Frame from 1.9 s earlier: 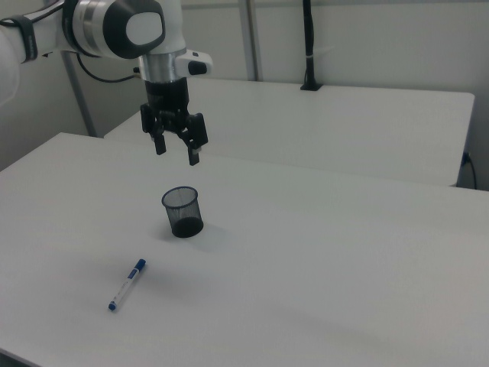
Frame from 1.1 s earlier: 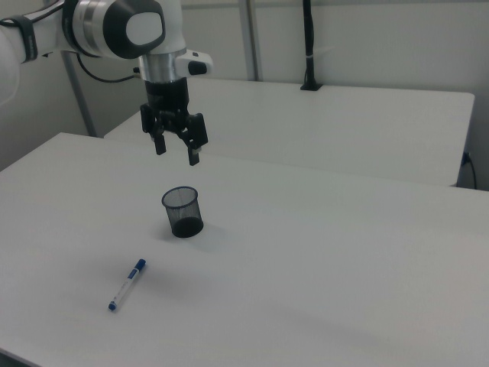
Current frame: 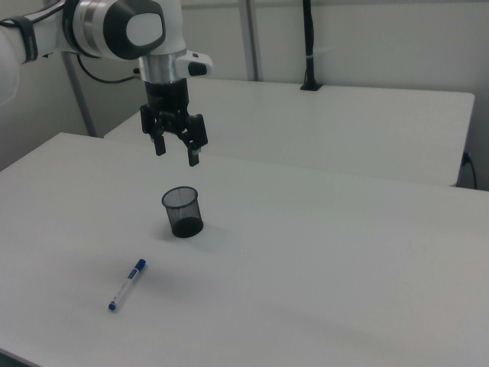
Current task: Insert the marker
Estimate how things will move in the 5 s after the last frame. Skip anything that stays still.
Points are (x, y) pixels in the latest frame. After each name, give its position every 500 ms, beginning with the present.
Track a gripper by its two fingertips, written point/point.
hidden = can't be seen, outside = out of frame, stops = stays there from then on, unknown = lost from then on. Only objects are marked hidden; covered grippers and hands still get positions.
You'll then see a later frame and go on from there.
gripper: (194, 164)/(164, 155) (194, 164)/(164, 155) (194, 164)/(164, 155) (195, 164)/(164, 155) (195, 164)/(165, 155) (195, 164)/(165, 155) (196, 164)/(163, 156) (191, 168)/(156, 161) (153, 193)/(119, 188) (133, 235)/(106, 232) (134, 245)/(113, 243)

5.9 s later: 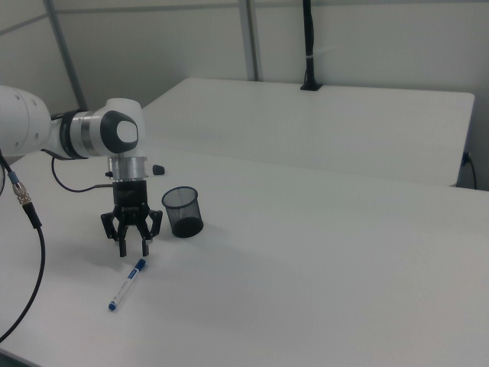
blue and white marker: (127, 285) (127, 285) (129, 283) (130, 280) (149, 243) (172, 197) (187, 168) (190, 170) (189, 182) (184, 201) (184, 206)
gripper: (146, 256)/(125, 257) (144, 266)/(126, 266) (142, 267)/(135, 268) (142, 266)/(136, 266) (140, 215)/(134, 215) (174, 163)/(168, 163) (198, 136)/(193, 136) (203, 145)/(198, 144) (196, 163)/(190, 162) (195, 175)/(170, 171) (190, 168)/(161, 162)

